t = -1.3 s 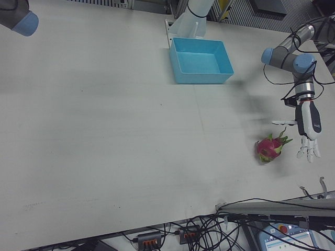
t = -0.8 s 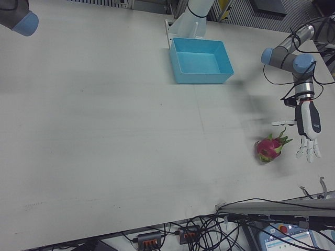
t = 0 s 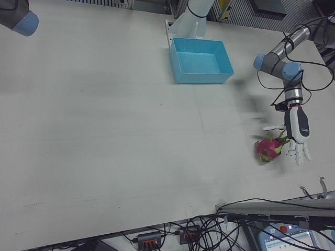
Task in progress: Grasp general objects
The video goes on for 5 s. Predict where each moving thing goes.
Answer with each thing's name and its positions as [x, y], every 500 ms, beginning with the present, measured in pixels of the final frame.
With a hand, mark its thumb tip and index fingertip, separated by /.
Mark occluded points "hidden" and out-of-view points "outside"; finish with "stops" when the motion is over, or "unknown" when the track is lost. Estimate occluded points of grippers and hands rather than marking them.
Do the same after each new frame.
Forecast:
white five-fingered robot hand: [263, 129]/[286, 157] [262, 131]/[285, 157] [261, 133]/[282, 158] [261, 134]/[280, 157] [261, 134]/[277, 154] [267, 137]/[278, 152] [274, 140]/[279, 150] [270, 137]/[278, 147] [266, 134]/[278, 149] [262, 130]/[282, 156] [259, 128]/[285, 162]

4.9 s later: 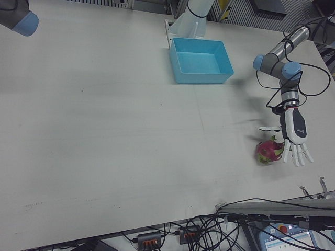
pink dragon fruit: [271, 151] [271, 151] [271, 151] [271, 151] [270, 149] [269, 146] [269, 139] [268, 127] [268, 115] [258, 98] [243, 79]
white five-fingered robot hand: [259, 128]/[285, 162] [260, 129]/[286, 163] [261, 130]/[287, 164] [262, 131]/[288, 166] [259, 133]/[282, 162] [257, 134]/[276, 158] [256, 129]/[272, 150] [256, 118]/[271, 138] [256, 106]/[270, 126] [248, 89]/[257, 109] [235, 69]/[239, 89]

